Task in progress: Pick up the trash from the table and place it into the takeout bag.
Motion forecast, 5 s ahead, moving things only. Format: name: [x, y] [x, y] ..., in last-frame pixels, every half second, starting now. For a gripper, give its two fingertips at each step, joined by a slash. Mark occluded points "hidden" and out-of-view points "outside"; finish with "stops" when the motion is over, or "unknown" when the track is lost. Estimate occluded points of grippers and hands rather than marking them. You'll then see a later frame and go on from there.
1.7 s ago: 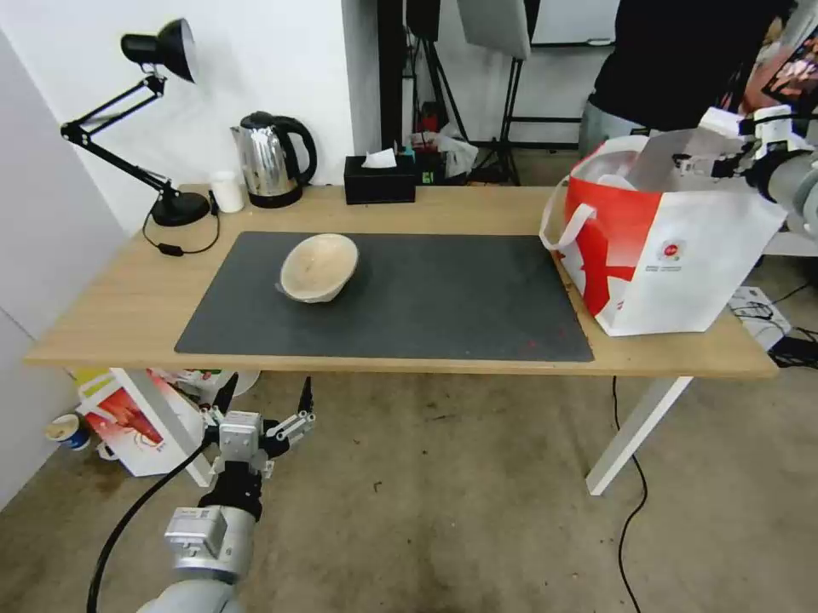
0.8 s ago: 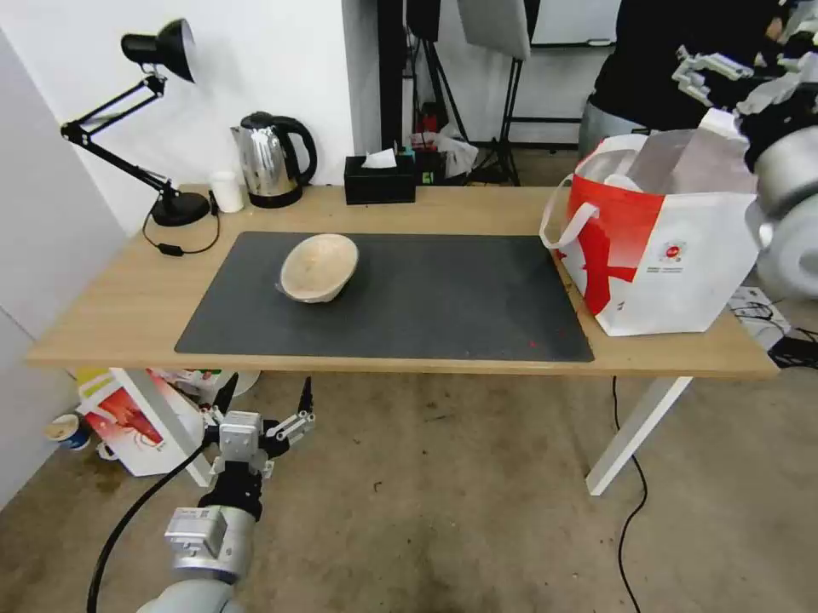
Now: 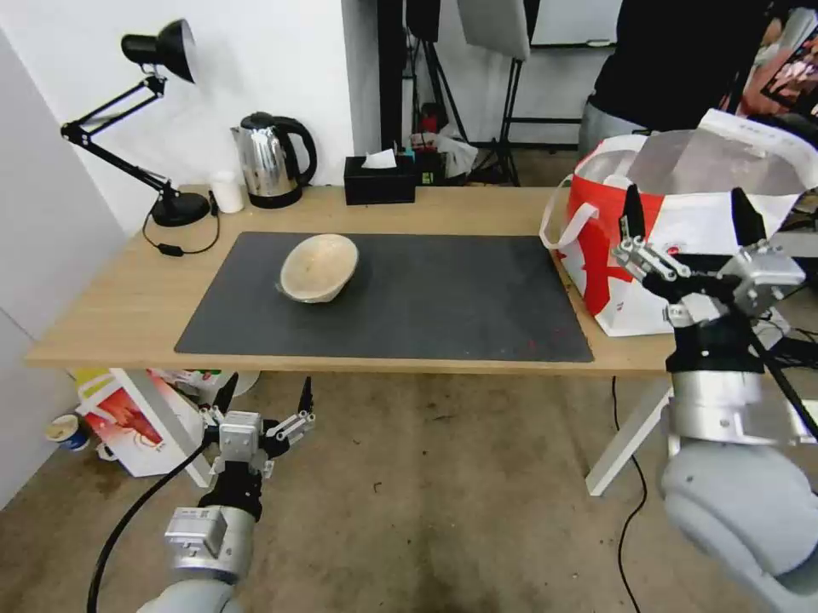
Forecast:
left gripper: [236, 373]/[308, 377] [236, 373]/[308, 377] [236, 373]/[308, 377] [236, 373]/[308, 377] [236, 373]/[308, 377] [236, 373]/[308, 377] [236, 373]/[308, 377] [236, 373]/[308, 377] [236, 373]/[308, 377] [226, 358]/[300, 358] [184, 304]/[264, 285]
right gripper: [633, 184]/[738, 188] [603, 256]/[700, 258] [580, 314]/[667, 317] [576, 337]/[660, 343] [576, 350]/[659, 357] [574, 361]/[656, 367] [570, 368]/[652, 373] stops

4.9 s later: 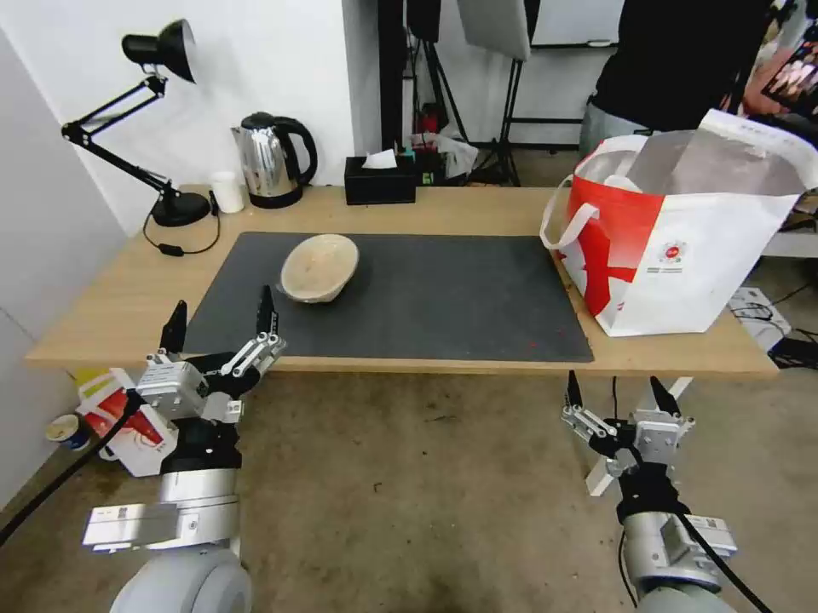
left gripper: [183, 300]/[267, 285] [191, 319]/[251, 285] [236, 354]/[268, 306] [262, 362]/[286, 313] [281, 364]/[301, 315] [286, 359]/[304, 311] [281, 350]/[299, 303] [272, 335]/[291, 287] [276, 320]/[287, 266] [284, 312]/[294, 258] [278, 307]/[291, 255]

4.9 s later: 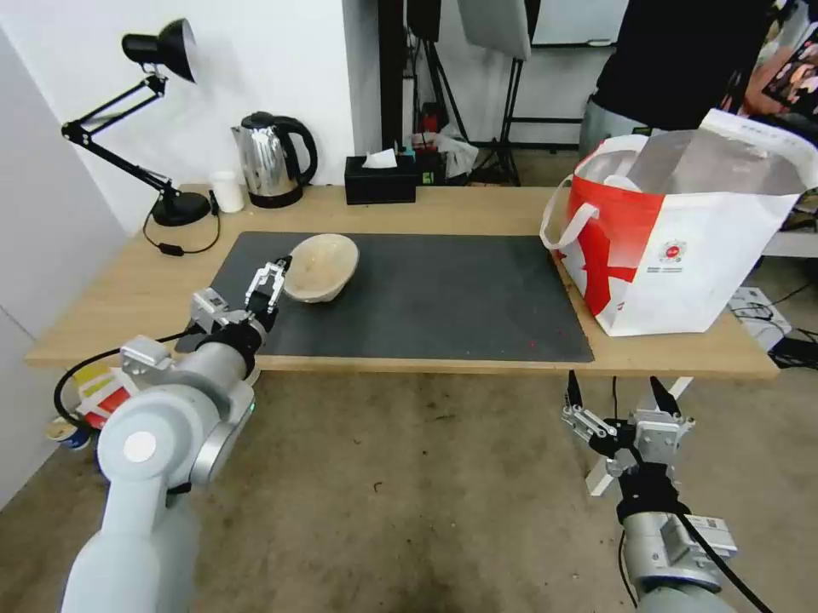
beige paper bowl: [318, 268] [318, 268] [318, 268] [318, 268] [318, 268] [318, 268] [320, 268] [328, 265] [336, 263] [346, 232] [358, 183]
left gripper: [279, 308]/[291, 255] [276, 305]/[289, 255] [284, 304]/[297, 257] [288, 303]/[300, 255] [293, 303]/[305, 257] [299, 304]/[313, 260] [306, 303]/[319, 263] [312, 293]/[321, 268] [319, 284]/[323, 274] [327, 253]/[328, 249] [335, 209]/[336, 204]

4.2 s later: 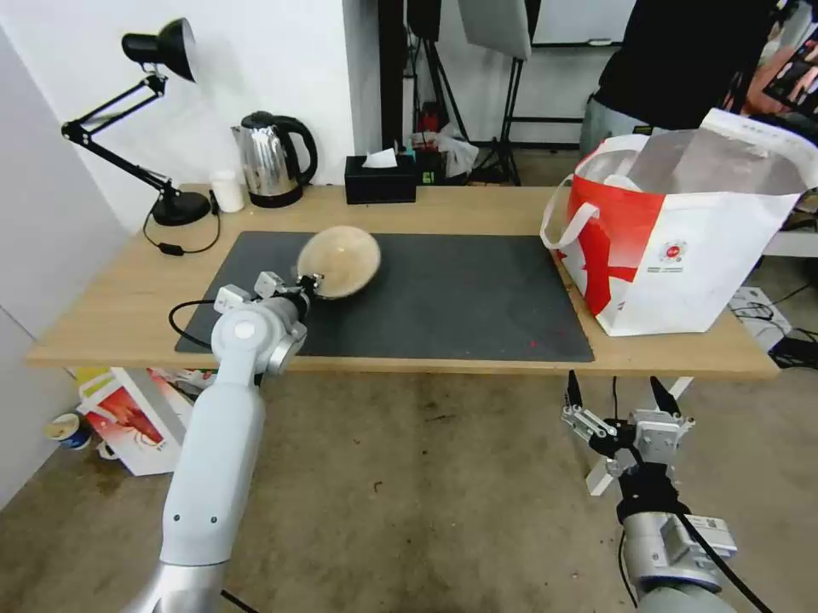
beige paper bowl: [339, 262] [351, 212] [363, 163] [374, 114] [496, 29] [583, 51] [592, 75] [619, 88] [630, 106] [632, 130] [626, 153]
left gripper: [322, 280]/[323, 276] [330, 235]/[331, 231] [338, 191]/[340, 186] [346, 147]/[348, 142] [455, 56]/[456, 51] [543, 68]/[544, 65] [552, 86]/[553, 83] [576, 96]/[578, 93] [587, 110]/[588, 108] [590, 130]/[591, 129] [589, 149]/[591, 148]

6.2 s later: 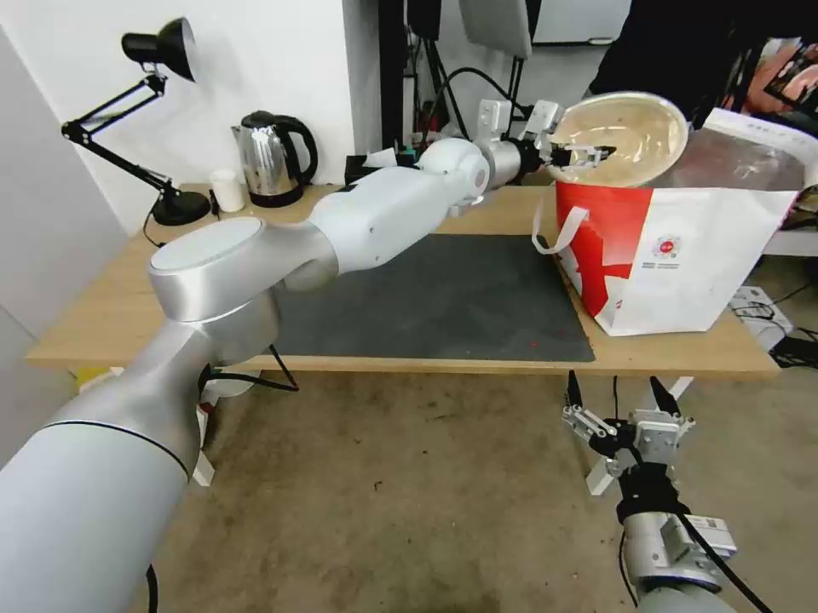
beige paper bowl: [617, 140] [620, 146] [626, 152] [646, 152] [664, 157] [636, 156] [620, 151] [628, 152] [641, 160] [649, 166] hidden
left gripper: [602, 146]/[617, 149] [607, 147]/[624, 152] [617, 145]/[636, 151] [647, 133]/[668, 137] [664, 137]/[687, 143] [629, 148]/[646, 156] [615, 145]/[631, 148] [632, 137]/[651, 138] [652, 138]/[672, 143] [662, 138]/[692, 159] [655, 135]/[699, 170]

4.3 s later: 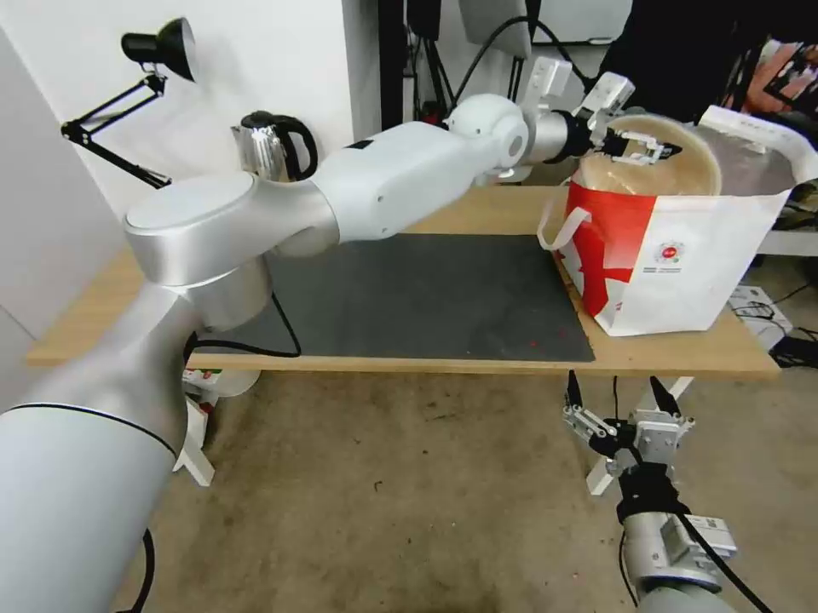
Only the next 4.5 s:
left gripper: [663, 140]/[683, 149] [661, 135]/[706, 172] [645, 134]/[690, 167] [657, 93]/[697, 126] [516, 3]/[557, 10] [315, 56]/[383, 78] [213, 168]/[285, 177] [200, 269]/[273, 268] [205, 350]/[279, 344] [232, 381]/[301, 375]

